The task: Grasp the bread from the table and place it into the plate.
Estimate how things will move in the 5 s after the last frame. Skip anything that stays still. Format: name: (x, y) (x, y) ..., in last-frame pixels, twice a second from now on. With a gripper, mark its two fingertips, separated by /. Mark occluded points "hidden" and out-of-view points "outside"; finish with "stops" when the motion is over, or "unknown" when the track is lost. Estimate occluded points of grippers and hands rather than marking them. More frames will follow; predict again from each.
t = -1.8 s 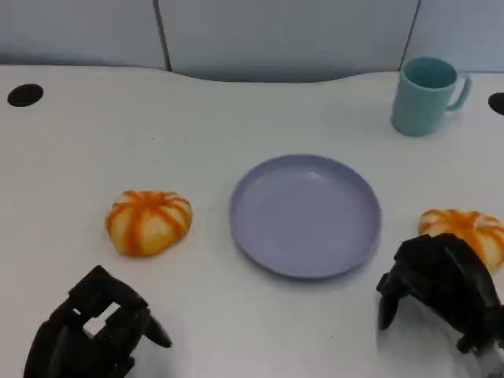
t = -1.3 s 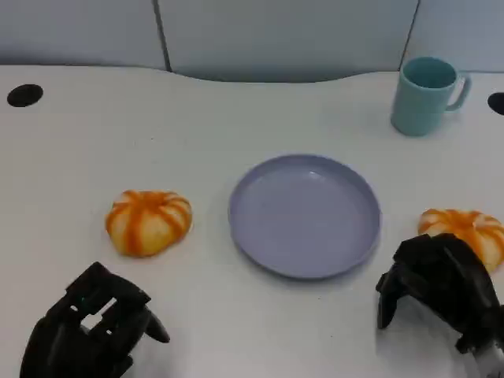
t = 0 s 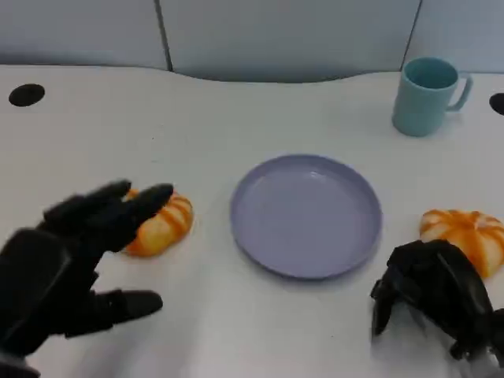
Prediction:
left gripper: (160, 302)/(171, 189) (139, 276)/(159, 161) (139, 276)/(160, 163) (138, 276)/(158, 166) (137, 276)/(156, 168) (138, 277)/(155, 173) (141, 279)/(154, 179) (141, 267)/(154, 182) (140, 255)/(154, 185) (147, 248)/(158, 188) (153, 248)/(154, 195)
right gripper: (376, 333)/(392, 265) (376, 335)/(391, 265) (377, 340)/(393, 270) (377, 340)/(393, 270) (377, 339)/(392, 269) (378, 340)/(393, 270) (379, 341)/(394, 271) (379, 341)/(394, 271) (379, 340)/(394, 271) (380, 343)/(395, 273) (381, 346)/(396, 276)

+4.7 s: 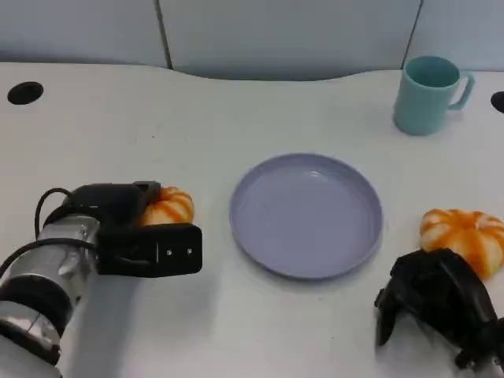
orange striped bread roll: (153, 219) (149, 220) (184, 191) (235, 150) (278, 174) (290, 184) (287, 182) (281, 177) (281, 182) (288, 200) (286, 205)
left gripper: (151, 246)/(160, 190) (154, 249)/(150, 198) (188, 226)/(188, 174) (236, 188)/(239, 133) (270, 208)/(286, 154) (281, 217)/(299, 164) (276, 218)/(296, 163) (265, 221)/(290, 163) (263, 227)/(289, 170) (272, 239)/(295, 188) (271, 238)/(292, 194)
right gripper: (380, 344)/(395, 275) (381, 347)/(396, 276) (380, 347)/(394, 277) (378, 349)/(391, 279) (376, 352)/(389, 282) (375, 354)/(388, 283) (374, 353)/(388, 283) (374, 352)/(387, 282) (373, 351)/(386, 281) stops

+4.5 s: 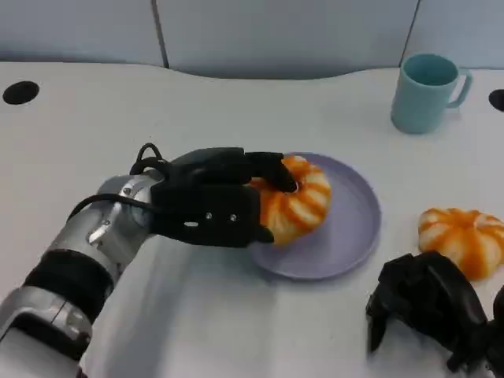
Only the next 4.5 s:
orange striped bread roll: (288, 200) (286, 205) (285, 211) (285, 218) (285, 225) (281, 225) (279, 225) (281, 225) stops
left gripper: (272, 239)/(295, 188) (271, 238)/(292, 194) (273, 238)/(294, 191) (277, 239)/(300, 183) (280, 239)/(305, 175) (257, 239)/(260, 180) (228, 258)/(212, 206) (185, 342)/(162, 296) (181, 356)/(158, 306) (180, 352)/(157, 303)
right gripper: (372, 350)/(383, 280) (371, 350)/(383, 280) (371, 350)/(383, 281) (371, 350)/(383, 281) (371, 350)/(383, 281) (373, 351)/(384, 282) (374, 351)/(385, 282) (375, 352)/(387, 281) (386, 354)/(399, 284) (385, 348)/(399, 278)

